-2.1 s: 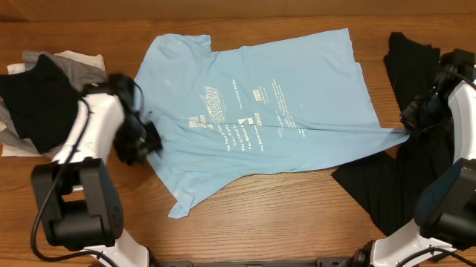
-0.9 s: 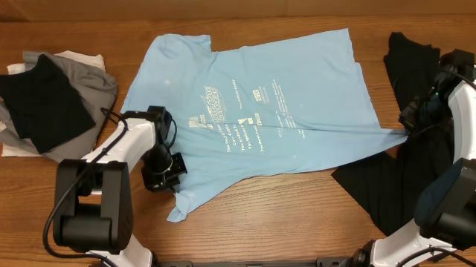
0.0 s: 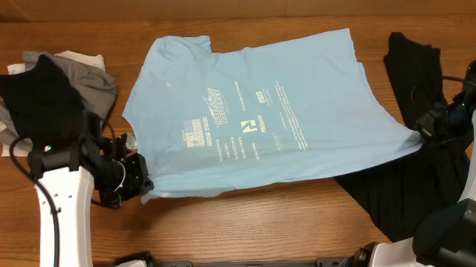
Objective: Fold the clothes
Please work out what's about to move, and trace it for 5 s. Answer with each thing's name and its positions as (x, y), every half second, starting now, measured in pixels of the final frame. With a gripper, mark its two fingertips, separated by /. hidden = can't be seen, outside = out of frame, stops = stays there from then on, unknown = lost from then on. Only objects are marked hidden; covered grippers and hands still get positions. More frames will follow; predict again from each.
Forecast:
light blue printed t-shirt: (255, 117) (252, 102) (250, 101) (250, 100) (250, 100) (250, 100) (250, 101) (250, 107) (247, 122) (246, 128) (246, 128)
robot's left gripper: (153, 187)/(153, 187) (145, 148)/(145, 148) (146, 126)/(147, 125) (151, 114)/(153, 113) (152, 115)/(155, 113) (160, 134)/(164, 131) (166, 152)/(172, 148) (160, 167)/(168, 162) (139, 192)/(145, 187) (129, 161)/(140, 152) (140, 72)/(166, 66)
robot's right gripper: (423, 142)/(423, 142) (415, 121)/(415, 121) (396, 102)/(396, 102) (388, 94)/(389, 94) (383, 92)/(384, 93) (377, 105)/(392, 114) (370, 126)/(384, 134) (376, 152)/(376, 152) (379, 170)/(379, 170) (373, 154)/(390, 164) (364, 128)/(384, 142)

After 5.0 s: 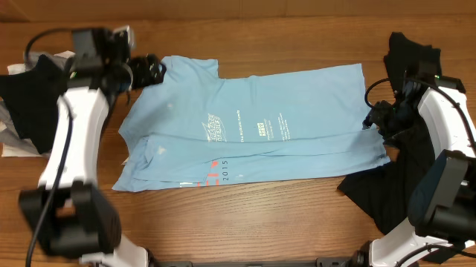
light blue printed t-shirt: (246, 128) (246, 128) (246, 128) (246, 128) (246, 128) (246, 128) (246, 128) (246, 129) (247, 133) (250, 148) (250, 151)
robot's left gripper: (140, 72)/(166, 66) (149, 61)/(170, 56) (159, 63)/(167, 62) (165, 69)/(165, 69) (161, 66)/(161, 66) (161, 72)/(161, 72) (161, 72)/(162, 72) (163, 77)/(163, 77) (151, 82)/(151, 82) (149, 115)/(150, 115) (134, 116)/(134, 116)
robot's right gripper: (364, 128)/(384, 142) (364, 128)/(384, 141) (363, 128)/(384, 142) (368, 124)/(388, 138) (373, 76)/(399, 88) (345, 64)/(368, 70) (351, 66)/(360, 68) (359, 72)/(359, 72) (375, 91)/(375, 91) (388, 125)/(389, 125) (392, 127)/(392, 127)

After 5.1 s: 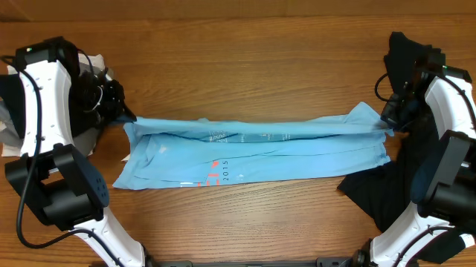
light blue printed t-shirt: (250, 151) (250, 152) (249, 154) (249, 154) (250, 155) (251, 155) (254, 154) (257, 153) (260, 151) (244, 153) (229, 154)
robot's left gripper: (136, 119)/(136, 119) (137, 133)/(138, 133) (147, 159)/(147, 159) (146, 162)/(147, 161) (159, 150)/(160, 149) (177, 146)/(179, 146) (176, 143)/(178, 142) (176, 142)/(177, 142) (163, 138)/(163, 137) stops
robot's right gripper: (392, 128)/(392, 128) (400, 129)/(400, 129) (404, 139)/(405, 140) (398, 136)/(413, 143) (388, 128)/(412, 139) (373, 136)/(400, 144) (370, 147)/(386, 151) (378, 145)/(379, 146) (380, 125)/(381, 125) (318, 128)/(318, 128) (280, 137)/(280, 136)

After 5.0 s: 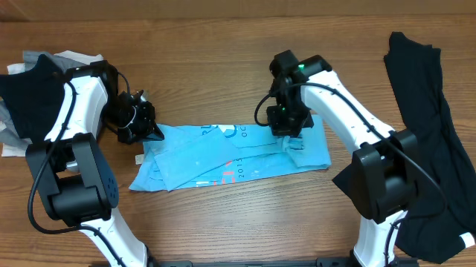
light blue printed t-shirt: (229, 154) (229, 154) (229, 154) (229, 154) (229, 153) (228, 153) (228, 153) (229, 153) (231, 153) (228, 152) (194, 140)
robot's left gripper: (163, 138)/(164, 137) (163, 138)/(164, 137) (163, 138)/(164, 137) (163, 138)/(164, 138) (163, 138)/(164, 138) (163, 138)/(164, 138) (152, 146)/(168, 137) (139, 151)/(160, 143) (149, 156)/(159, 153) (157, 157)/(157, 157) (119, 118)/(119, 118)
robot's right gripper: (281, 136)/(281, 136) (275, 142)/(283, 141) (270, 146)/(281, 144) (266, 141)/(278, 139) (268, 136)/(268, 136) (262, 133)/(262, 133) (268, 123)/(280, 123) (320, 122)/(345, 128) (327, 121)/(352, 128) (328, 119)/(356, 126) (328, 118)/(361, 126)

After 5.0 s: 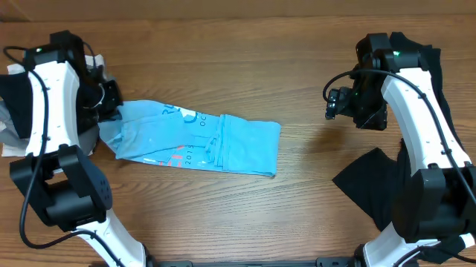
light blue printed t-shirt: (192, 139) (214, 143) (230, 145) (233, 145) stops
robot's left gripper: (121, 118)/(121, 118) (190, 114)/(190, 114) (235, 117)/(235, 117) (251, 126)/(251, 126) (257, 128)/(259, 128) (242, 123)/(257, 122) (179, 113)/(194, 108) (181, 135)/(196, 130) (185, 138)/(202, 133) stops
robot's right gripper: (328, 118)/(361, 126) (328, 120)/(361, 128) (328, 120)/(361, 128) (328, 120)/(361, 128) (328, 120)/(361, 128) (327, 120)/(360, 127) (267, 122)/(291, 120) (243, 123)/(263, 118) (253, 123)/(256, 123) (290, 120)/(302, 120) (280, 127)/(297, 128)

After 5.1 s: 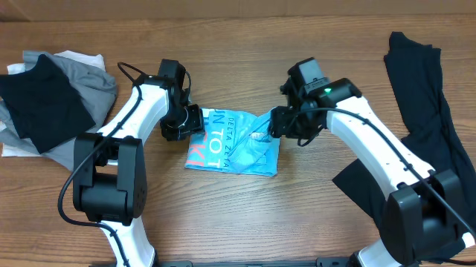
light blue printed t-shirt: (234, 142) (234, 142) (235, 142) (236, 143) (237, 143) (239, 146) (242, 151) (245, 156) stops
robot's left gripper: (185, 137)/(204, 132) (185, 138)/(204, 132) (185, 138)/(204, 132) (185, 138)/(204, 133) (188, 133)/(204, 128) (203, 81)/(221, 80) (207, 120)/(223, 118) (198, 159)/(207, 157) (212, 96)/(241, 99) (229, 110)/(251, 114) (244, 131)/(258, 129)
robot's right gripper: (271, 131)/(289, 132) (254, 143)/(271, 143) (265, 147)/(265, 147) (291, 151)/(302, 151) (273, 149)/(284, 149) (261, 158)/(271, 158) (278, 163)/(289, 163) (287, 142)/(308, 142) (303, 105)/(341, 108) (319, 109)/(357, 116) (319, 110)/(357, 116)

